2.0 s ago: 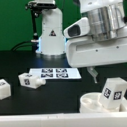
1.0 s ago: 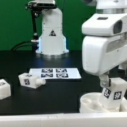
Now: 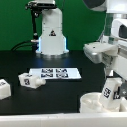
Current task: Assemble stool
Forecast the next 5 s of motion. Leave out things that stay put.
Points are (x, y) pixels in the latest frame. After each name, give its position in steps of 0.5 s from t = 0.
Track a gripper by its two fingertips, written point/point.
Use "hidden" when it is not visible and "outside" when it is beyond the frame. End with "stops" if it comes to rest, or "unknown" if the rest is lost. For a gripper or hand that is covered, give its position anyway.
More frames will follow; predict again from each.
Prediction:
white stool leg: (113, 94) (112, 95) (113, 95) (114, 95) (115, 95) (113, 94) stops
gripper: (122, 94)/(110, 84) (114, 91)/(114, 86) (110, 91)/(118, 88) (109, 91)/(123, 89) (108, 90)/(123, 91) (107, 89)/(120, 92) (98, 81)/(126, 83) (98, 83)/(126, 81) (108, 86)/(123, 78) (119, 88)/(115, 78) (125, 92)/(108, 82)

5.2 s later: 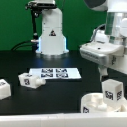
white stool leg: (113, 94) (111, 95) (111, 95) (110, 95) (109, 95) (110, 96) (111, 95) (113, 95) (117, 95) stops
gripper: (126, 94)/(106, 84) (116, 93)/(103, 86) (106, 92)/(104, 86) (103, 90)/(108, 85) (99, 89)/(111, 86) (103, 87)/(117, 88) (109, 86)/(121, 89) (118, 86)/(123, 91) (118, 83)/outside (116, 77)/outside (111, 81)/outside

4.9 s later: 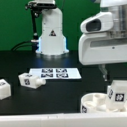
white stool leg: (117, 95) (117, 95) (117, 95) (117, 95) (115, 96) (112, 97) (110, 98) (101, 99) (96, 98) stops
gripper: (112, 79)/outside (112, 84)/outside (115, 89)/outside (121, 96)/(116, 87) (116, 95)/(115, 90) (105, 95)/(114, 91) (103, 95)/(117, 93) (94, 95)/(108, 95) (92, 94)/(106, 96) (82, 83)/(110, 83) (82, 80)/(110, 80)

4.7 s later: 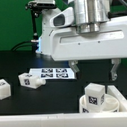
white stool leg: (31, 81) (31, 81) (31, 81) (31, 81) (31, 81) (31, 81) (31, 80) (35, 80) (44, 79) (48, 78) (49, 78)
gripper: (82, 79)/(109, 80) (76, 78)/(103, 77) (69, 72)/(96, 70) (53, 72)/(76, 69) (48, 74)/(66, 70) (33, 77)/(46, 71) (31, 78)/(45, 71) (24, 84)/(36, 77) (31, 81)/(37, 78) (43, 81)/(45, 77) (50, 81)/(46, 77)

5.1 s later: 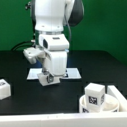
white stool leg: (50, 78) (47, 79) stops
gripper: (49, 81)/(46, 77) (52, 82)/(43, 79) (50, 82)/(41, 80) (51, 78)/(38, 71) (51, 78)/(46, 70) (42, 76)/(51, 69) (39, 74)/(55, 70) (34, 79)/(55, 77) (38, 76)/(58, 77) (39, 75)/(59, 75) (29, 73)/(49, 74)

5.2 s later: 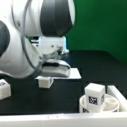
white stool leg: (46, 80) (47, 80) (49, 78) (60, 69) (73, 59) (83, 58) (103, 59) (108, 67) (112, 71) (112, 79) (115, 82)
gripper: (31, 73)/(50, 74) (38, 80)/(56, 82) (43, 80)/(52, 81) (53, 62)/(64, 62) (59, 62)/(70, 62) (74, 54)/(86, 54) (95, 52)/(108, 51) (101, 62)/(115, 61) (103, 64)/(117, 62) (105, 73)/(118, 72) (108, 76)/(121, 75)

